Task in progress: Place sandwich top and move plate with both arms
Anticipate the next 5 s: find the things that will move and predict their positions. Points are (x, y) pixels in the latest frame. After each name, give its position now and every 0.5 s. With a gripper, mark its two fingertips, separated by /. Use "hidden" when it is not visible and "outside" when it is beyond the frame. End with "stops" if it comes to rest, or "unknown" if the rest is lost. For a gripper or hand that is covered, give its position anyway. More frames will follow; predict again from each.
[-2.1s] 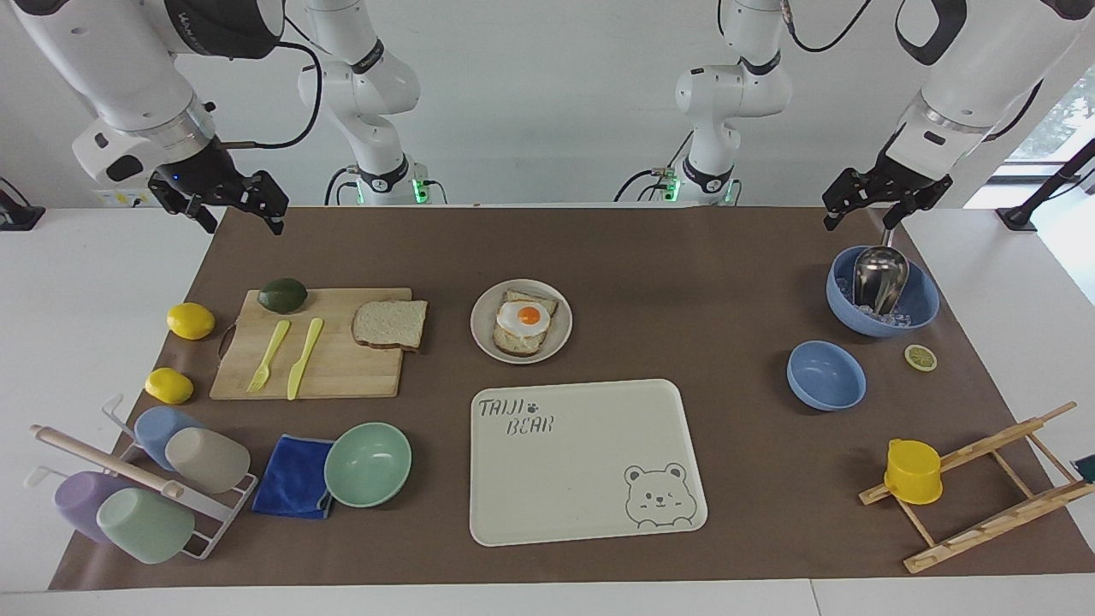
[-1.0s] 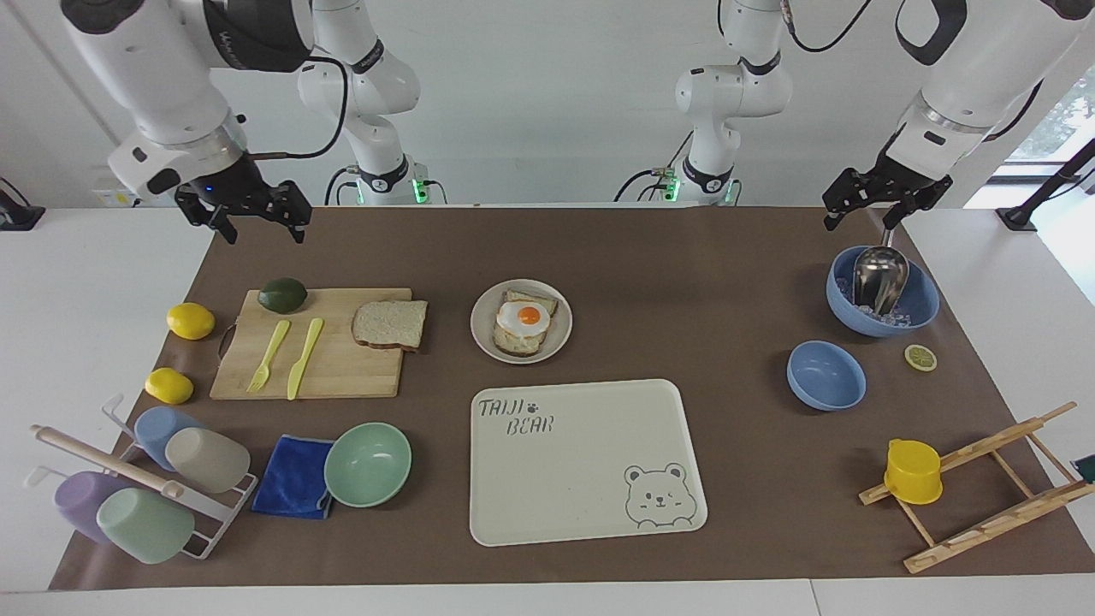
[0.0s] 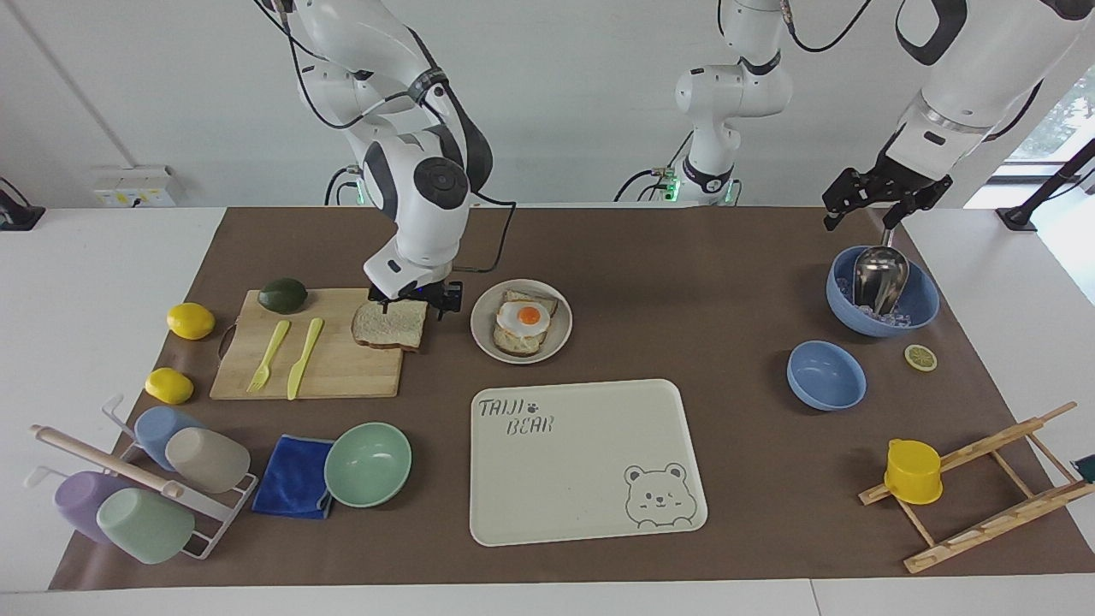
plain bread slice: (390, 323) (390, 323) (390, 323) (399, 322) (416, 319) (457, 307) (498, 305) (503, 309) (507, 312) (514, 313) (520, 313)
robot's left gripper: (833, 226)/(887, 224) (833, 226)/(887, 224) (833, 226)/(887, 224) (833, 226)/(887, 224) (833, 226)/(888, 224) (833, 225)/(888, 224) (832, 225)/(886, 224) (826, 228)/(880, 226) (801, 242)/(849, 241) (769, 250)/(813, 252) (745, 259)/(785, 264)
robot's right gripper: (390, 313)/(437, 321) (396, 320)/(441, 326) (386, 322)/(430, 327) (391, 325)/(415, 328) (401, 319)/(409, 320) (469, 295)/(473, 296) (503, 294)/(507, 295) (505, 303)/(509, 304) (512, 307)/(516, 308) (521, 313)/(532, 313) (529, 309)/(566, 311)

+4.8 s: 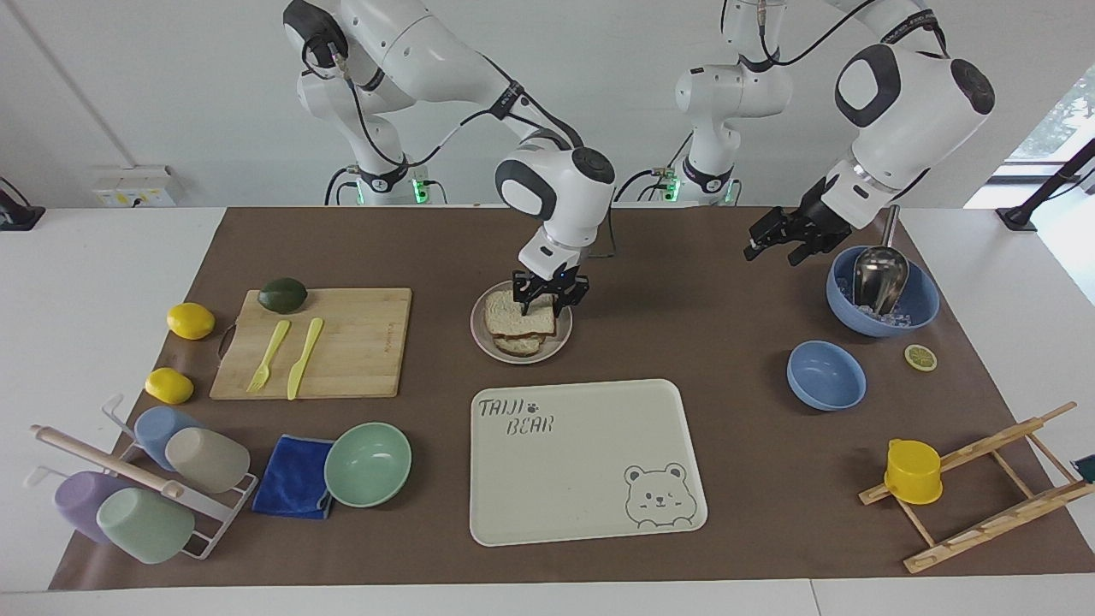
plain bread slice: (520, 313) (520, 312) (520, 311) (520, 311) (520, 311) (520, 311) (523, 311) (525, 318) (571, 341) (591, 406) (600, 444)
round beige plate: (522, 320) (522, 320) (522, 320) (522, 320) (522, 320) (522, 320) (525, 321) (527, 326) (570, 348) (590, 413) (600, 451)
bread slice with fried egg: (524, 323) (524, 323) (524, 323) (524, 323) (524, 323) (524, 323) (527, 325) (529, 330) (572, 353) (591, 416) (602, 453)
robot's left gripper: (751, 257)/(792, 261) (743, 260)/(783, 266) (674, 281)/(712, 289) (606, 305)/(644, 314) (569, 315)/(605, 322) (564, 322)/(586, 324) (564, 321)/(574, 321) (568, 321)/(569, 321) (616, 337)/(618, 337) (640, 391)/(642, 390) (645, 428)/(647, 428)
robot's right gripper: (524, 313)/(553, 315) (494, 295)/(545, 298) (329, 238)/(389, 236) (256, 222)/(318, 222) (242, 224)/(303, 226) (220, 221)/(281, 222) (210, 218)/(270, 220) (209, 223)/(270, 225) stops

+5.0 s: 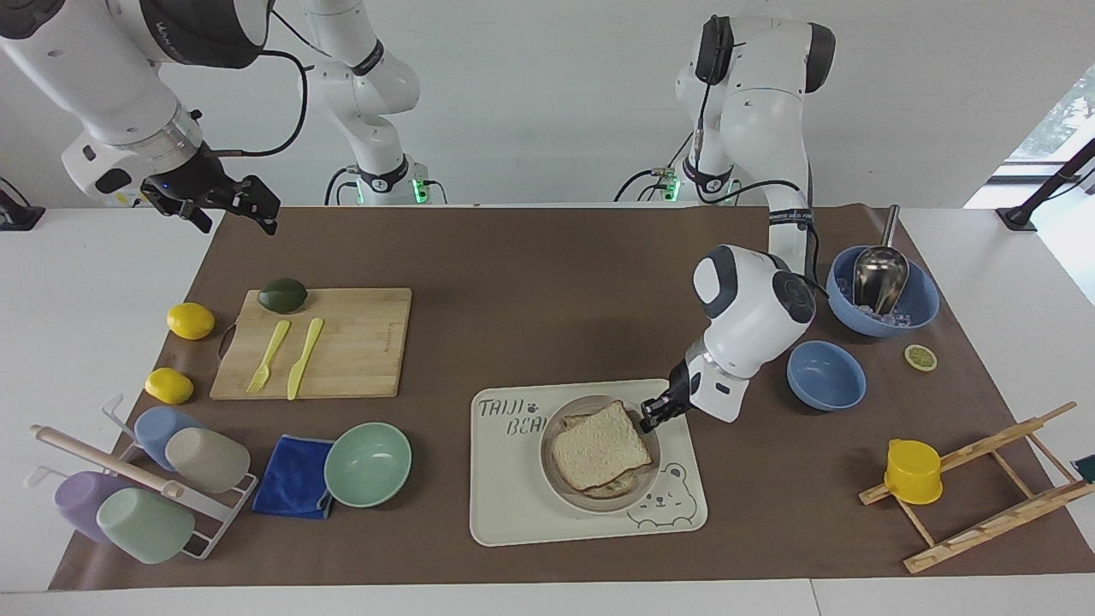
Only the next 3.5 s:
robot's left gripper: (645, 429)/(646, 428) (632, 429)/(636, 428) (649, 434)/(681, 424) (755, 395)/(788, 381) (802, 324)/(847, 315) (839, 234)/(893, 230) (827, 214)/(882, 211) (834, 225)/(889, 222)

